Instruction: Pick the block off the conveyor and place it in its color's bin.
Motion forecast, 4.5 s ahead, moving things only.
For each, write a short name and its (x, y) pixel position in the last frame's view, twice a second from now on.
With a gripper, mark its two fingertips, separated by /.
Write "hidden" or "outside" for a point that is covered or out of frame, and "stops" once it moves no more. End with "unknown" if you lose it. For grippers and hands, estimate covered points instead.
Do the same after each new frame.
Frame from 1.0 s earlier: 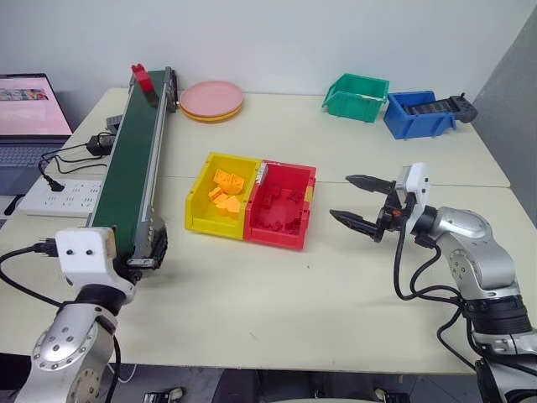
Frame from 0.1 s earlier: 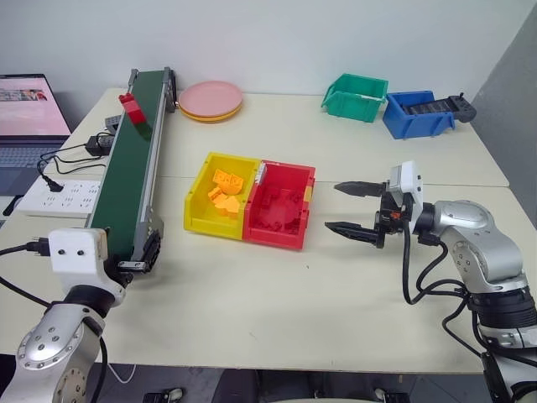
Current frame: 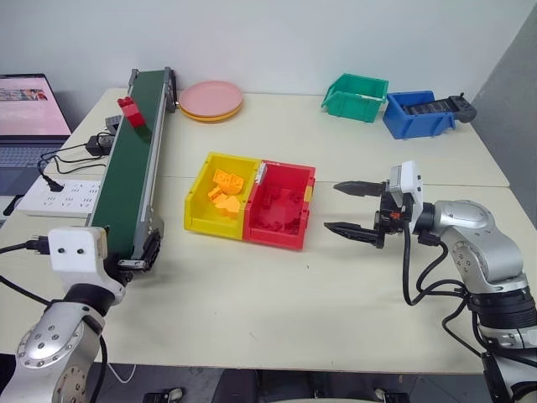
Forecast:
red block: (131, 113) (125, 136) (119, 160) (109, 192) (103, 207) (103, 193) (197, 177) (271, 179) (274, 189) (277, 202)
left gripper: (107, 227)/(157, 231) (104, 221)/(153, 223) (100, 215)/(149, 215) (95, 215)/(142, 214) (96, 209)/(132, 206) (98, 189)/(129, 186) (197, 173)/(221, 178) (274, 171)/(291, 186) (255, 173)/(277, 193) (231, 176)/(258, 202)
right gripper: (333, 186)/(323, 223) (320, 188)/(315, 228) (307, 189)/(306, 232) (306, 193)/(306, 236) (308, 193)/(308, 236) (311, 187)/(310, 230) (335, 192)/(329, 233) (357, 203)/(344, 244) (358, 197)/(344, 238) (357, 192)/(343, 233)

